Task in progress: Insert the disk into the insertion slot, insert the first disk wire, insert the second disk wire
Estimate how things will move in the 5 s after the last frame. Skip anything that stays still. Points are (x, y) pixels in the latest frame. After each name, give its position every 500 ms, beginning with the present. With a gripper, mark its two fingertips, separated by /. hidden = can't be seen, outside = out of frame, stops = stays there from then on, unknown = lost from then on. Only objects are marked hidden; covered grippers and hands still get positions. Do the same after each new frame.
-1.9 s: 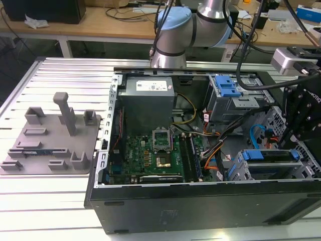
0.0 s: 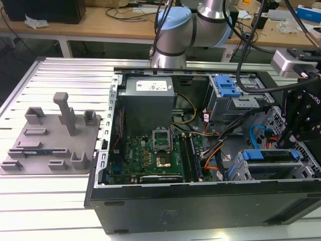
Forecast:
gripper: (286, 143)/(287, 145) (285, 144)/(287, 146) (285, 145)/(287, 148) (285, 146)/(286, 148) (284, 147)/(285, 150) (284, 148)/(285, 151) (284, 148)/(285, 151) (284, 150)/(285, 152) (284, 146)/(287, 152) (290, 137)/(295, 145) (291, 136)/(296, 144)

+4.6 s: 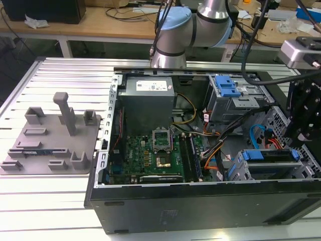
gripper: (290, 136)/(296, 145) (291, 136)/(296, 144) (291, 136)/(296, 144) (291, 136)/(296, 144) (289, 133)/(294, 141) (286, 129)/(291, 136) (281, 128)/(287, 135) (270, 127)/(275, 133) (268, 128)/(273, 135) (268, 129)/(273, 135) (269, 131)/(271, 133)

